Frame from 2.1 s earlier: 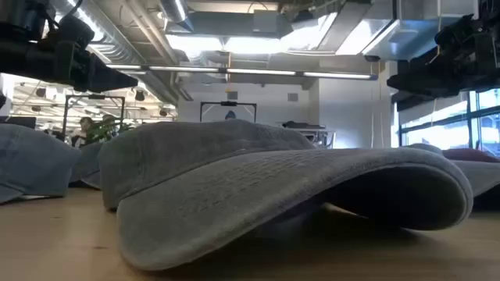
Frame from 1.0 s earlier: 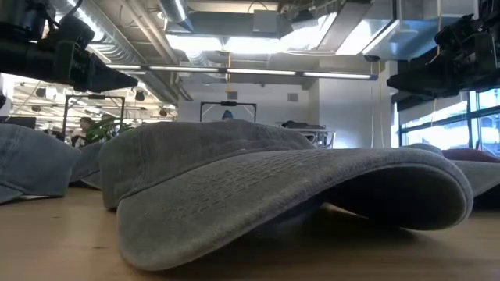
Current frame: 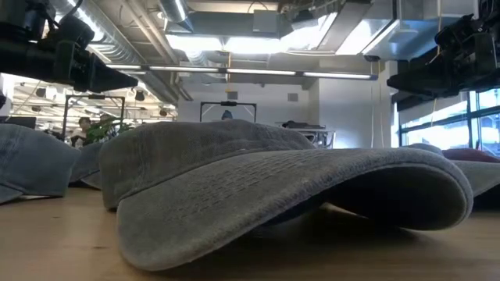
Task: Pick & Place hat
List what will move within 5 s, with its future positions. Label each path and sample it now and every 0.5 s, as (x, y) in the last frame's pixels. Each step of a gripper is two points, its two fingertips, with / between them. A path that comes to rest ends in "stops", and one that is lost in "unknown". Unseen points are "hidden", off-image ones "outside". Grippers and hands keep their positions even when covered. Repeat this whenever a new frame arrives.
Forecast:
red baseball cap: (453, 167) (453, 167) (453, 167) (453, 167) (453, 167) (453, 167) (453, 167) (453, 167) (435, 147) (348, 68) (266, 41)
robot's left gripper: (137, 83)/(137, 82) (137, 83)/(137, 83) (137, 87)/(137, 87) (137, 87)/(137, 87) (137, 87)/(137, 87) (137, 87)/(137, 87) (137, 87)/(137, 87) (137, 86)/(137, 86) (139, 76)/(139, 76) (136, 32)/(136, 32) (141, 10)/(141, 8)
robot's right gripper: (388, 83)/(386, 85) (384, 77)/(383, 83) (391, 13)/(384, 41) (371, 41)/(386, 61) (400, 86)/(434, 96) (439, 117)/(487, 112) (460, 169)/outside (441, 172)/(472, 171) (447, 153)/(448, 153) (363, 57)/(363, 57) (290, 23)/(290, 23)

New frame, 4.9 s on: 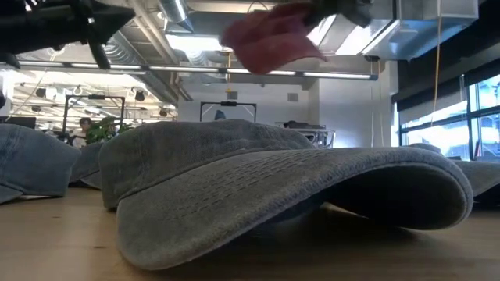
red baseball cap: (272, 39) (244, 49) (225, 33) (222, 24) (220, 22) (219, 22) (212, 29) (205, 45) (215, 51) (219, 61) (217, 87)
robot's left gripper: (136, 12)/(135, 11) outside outside (224, 1)/outside outside outside outside (214, 3)/(214, 3) outside (224, 8)/(224, 8) (220, 64)/(220, 64)
robot's right gripper: (300, 25)/(300, 25) (272, 25)/(271, 24) (260, 1)/outside outside outside outside outside (297, 7)/(299, 6) outside outside/(272, 4) outside/(275, 8)

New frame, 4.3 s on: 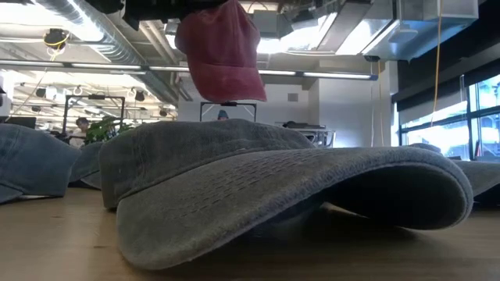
red baseball cap: (220, 50) (218, 77) (216, 103) (214, 126) (213, 130) (216, 139) (218, 144) stops
robot's left gripper: outside (220, 45)/(220, 45) (222, 73)/(222, 73) (223, 88)/(223, 88) (220, 93)/(220, 93) (219, 92)/(220, 94) (220, 61)/(223, 60) (239, 18)/(237, 8) outside outside outside
robot's right gripper: outside outside/(273, 5) (270, 2)/(277, 14) (273, 8)/(280, 19) (273, 8)/(280, 19) (274, 9)/(280, 19) (288, 9)/(292, 23) (315, 17)/(318, 33) (357, 59)/(359, 78) (391, 126)/(406, 142) (403, 137)/(423, 148)

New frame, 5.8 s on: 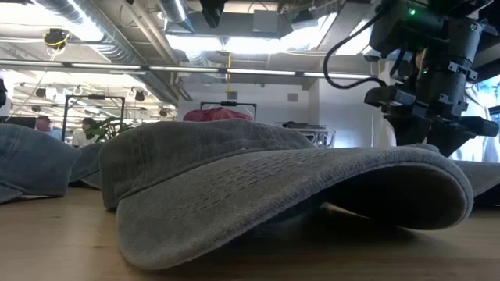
gray baseball cap: (439, 176) (442, 179) (396, 108) (337, 54) (308, 37) (287, 29) (278, 21) (261, 25) (236, 39) (237, 40) (247, 40)
robot's right gripper: (403, 171)/(423, 176) (411, 171)/(412, 171) (370, 91)/(370, 91) (327, 26)/(328, 26) outside outside outside outside outside outside outside

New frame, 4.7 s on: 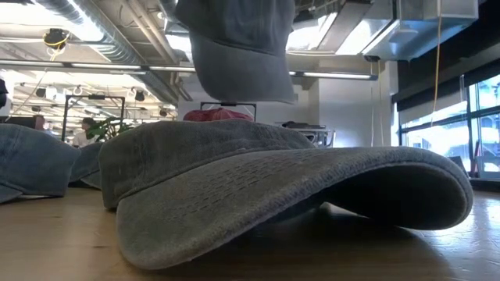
gray baseball cap: (237, 41) (254, 40) (271, 39) (284, 80) (288, 117) (289, 134) (291, 148) stops
robot's left gripper: outside outside outside outside outside outside outside (203, 23)/(203, 4) (192, 22)/(196, 0) (179, 22)/(184, 1) (177, 20)/outside
robot's right gripper: outside outside outside (292, 47)/(292, 47) (293, 83)/(293, 83) (288, 100)/(289, 100) (291, 84)/(298, 82) (278, 38)/(280, 44) (283, 22)/(277, 40) (236, 125)/(230, 137) (204, 200)/(202, 199)

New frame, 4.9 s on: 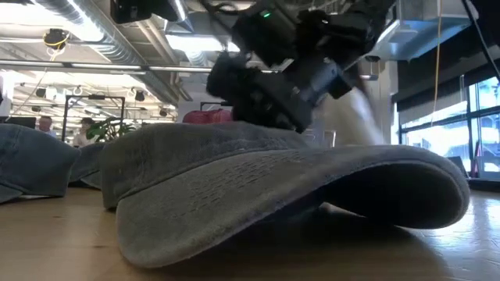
gray baseball cap: (280, 189) (272, 165) (263, 141) (270, 137) (280, 140) (289, 142) stops
robot's left gripper: (177, 21)/outside (177, 20)/outside (181, 2)/outside outside outside (160, 5)/outside (131, 44)/(141, 38) (121, 108)/(134, 102) (109, 159)/(124, 153) (98, 184)/(113, 180) (101, 185)/(102, 185)
robot's right gripper: (202, 186)/(200, 190) (212, 208)/(211, 207) (249, 107)/(249, 107) (286, 25)/(287, 26) (285, 85)/(286, 85) (286, 115)/(289, 113) (283, 110)/(290, 106) (265, 52)/(273, 55) (263, 48)/(270, 52) stops

